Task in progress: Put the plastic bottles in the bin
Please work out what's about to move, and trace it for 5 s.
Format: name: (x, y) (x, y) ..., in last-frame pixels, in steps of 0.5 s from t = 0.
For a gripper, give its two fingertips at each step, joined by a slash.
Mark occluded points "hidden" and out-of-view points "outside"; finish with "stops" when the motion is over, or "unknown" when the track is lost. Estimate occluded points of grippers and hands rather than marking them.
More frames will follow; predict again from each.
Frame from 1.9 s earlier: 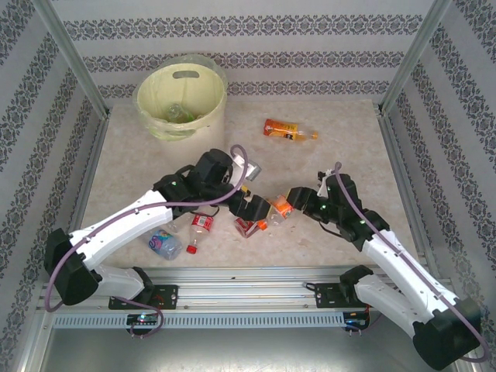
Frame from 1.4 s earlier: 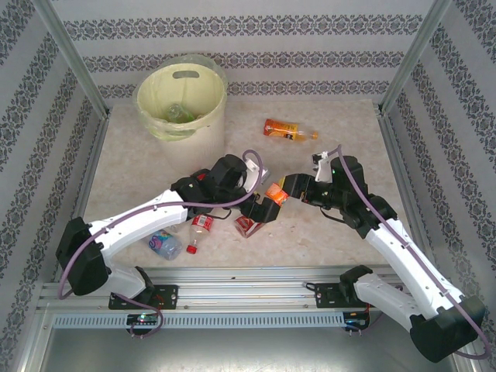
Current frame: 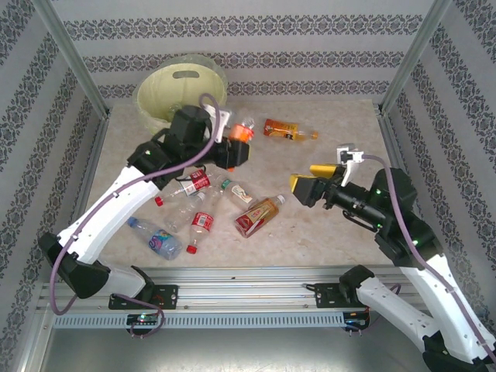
small clear bottle with orange label and cap: (239, 141) (199, 97) (189, 89) (192, 95) hidden hidden hidden hidden hidden hidden hidden
robot's left gripper: (234, 146)/(248, 150) (191, 105)/(207, 105) (181, 98)/(197, 96) (185, 109)/(202, 107) (181, 104)/(207, 101) (176, 103)/(204, 106) (212, 159)/(236, 172) (236, 191)/(256, 208) (244, 208)/(262, 226) (246, 214)/(262, 231) (249, 219)/(260, 231)
robot's right gripper: (290, 177)/(309, 169) (295, 171)/(316, 159) (297, 178)/(320, 169) (295, 183)/(318, 177) (289, 183)/(312, 180) (290, 190)/(312, 184) (297, 199)/(318, 187) (301, 206)/(321, 194) (301, 209)/(321, 198) (298, 209)/(319, 198) (296, 208)/(317, 198)

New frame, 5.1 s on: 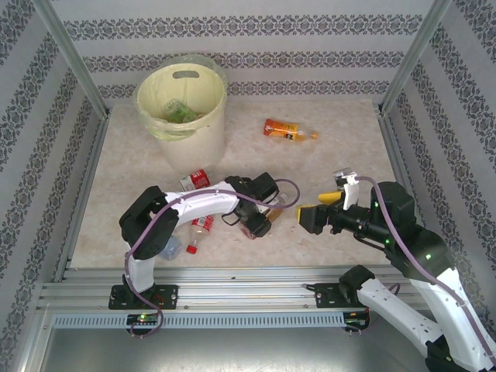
amber tea bottle with red label: (262, 217) (284, 190) (278, 142) (239, 92) (215, 93) (191, 94) (192, 109) (199, 112) stops
robot's left gripper: (250, 219)/(262, 231) (270, 196)/(282, 207) (265, 155)/(280, 164) (215, 103)/(234, 107) (172, 92)/(191, 91) (174, 106)/(193, 104) (177, 111)/(198, 108) (175, 101)/(200, 98) (170, 116)/(199, 115) (186, 177)/(212, 179) (193, 200)/(217, 203)
robot's right gripper: (296, 208)/(317, 198) (302, 201)/(322, 190) (312, 183)/(334, 170) (315, 174)/(340, 157) (318, 173)/(343, 156) (320, 174)/(347, 157) (321, 174)/(347, 158) (320, 176)/(347, 160) (297, 182)/(323, 170) (280, 190)/(305, 180) (276, 199)/(297, 187)

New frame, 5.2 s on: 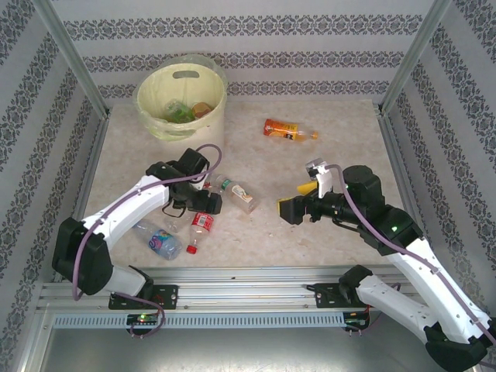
clear bottle with red label and cap: (203, 219) (203, 219) (204, 219) (211, 209) (224, 183) (226, 131) (215, 89) (198, 81) (186, 86) (182, 105) (182, 105)
robot's left gripper: (192, 206)/(216, 209) (194, 218)/(214, 222) (197, 221)/(213, 224) (202, 213)/(217, 216) (217, 191)/(231, 194) (227, 142)/(242, 145) (196, 84)/(212, 82) (175, 71)/(191, 67) (181, 90)/(199, 86) (182, 92)/(202, 89) (177, 96)/(202, 94)
robot's right gripper: (277, 203)/(296, 190) (277, 203)/(296, 190) (277, 203)/(296, 191) (279, 203)/(297, 190) (291, 195)/(309, 180) (310, 179)/(332, 163) (312, 174)/(335, 160) (316, 173)/(341, 159) (316, 175)/(342, 160) (316, 175)/(341, 160) (314, 178)/(338, 164)

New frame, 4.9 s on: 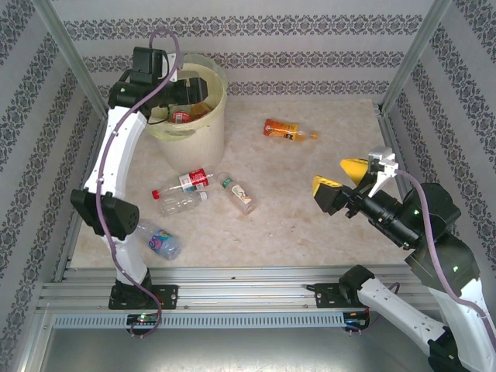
small bottle with green neck band: (238, 195) (238, 195) (238, 195) (238, 195) (239, 195) (240, 195) (237, 197) (239, 190) (249, 164) (239, 113) (208, 87)
robot's left gripper: (180, 93)/(203, 90) (177, 133)/(204, 129) (196, 177)/(224, 170) (216, 189)/(242, 180) (226, 197)/(251, 189) (233, 199)/(253, 193) (231, 202)/(249, 199) (227, 201)/(245, 201) (243, 170)/(259, 173) (226, 118)/(244, 122) (191, 88)/(210, 89)
robot's right gripper: (314, 177)/(339, 163) (309, 182)/(332, 168) (307, 187)/(330, 173) (308, 193)/(331, 179) stops

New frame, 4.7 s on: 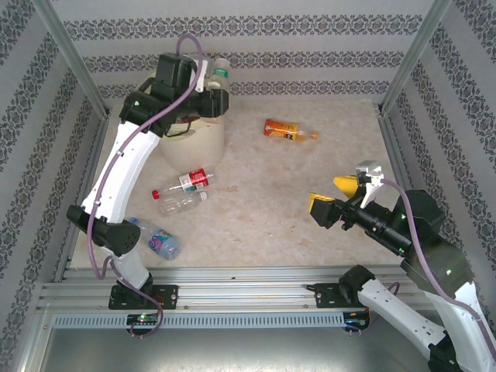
small bottle with green neck band: (216, 89) (200, 86) (203, 109) stops
clear unlabelled bottle with white cap: (181, 203) (181, 203) (181, 203) (181, 203) (181, 203) (181, 203) (181, 203) (186, 205) (197, 210) (213, 206) (239, 174)
robot's left gripper: (206, 99)/(224, 100) (189, 93)/(207, 94) (187, 100)/(210, 102) (176, 112)/(204, 115) (171, 164)/(200, 172) (172, 191)/(199, 200) (172, 196)/(197, 207) (172, 199)/(194, 212) (184, 207)/(199, 218) (204, 209)/(217, 218) (234, 185)/(247, 192)

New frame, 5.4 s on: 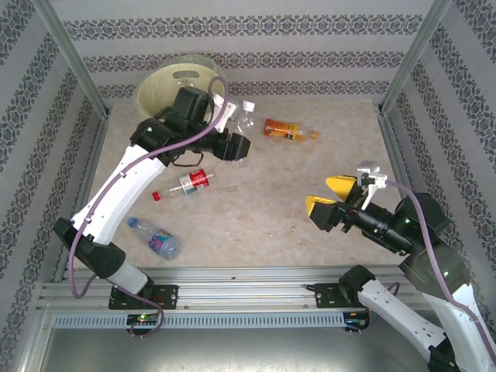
clear unlabelled bottle with white cap: (243, 133) (212, 89) (181, 81) (184, 102) (187, 109) stops
bluish bottle with blue cap: (157, 239) (157, 239) (157, 239) (157, 239) (157, 239) (157, 239) (157, 239) (157, 239) (157, 239) (157, 227) (157, 210)
robot's left gripper: (234, 140)/(248, 147) (204, 96)/(221, 100) (169, 90)/(187, 90) (161, 96)/(185, 94) (154, 101)/(185, 97) (145, 145)/(175, 135) (143, 215)/(169, 199) (137, 246)/(162, 228) (150, 251)/(170, 233) (154, 243)/(170, 228) (145, 207)/(161, 195)

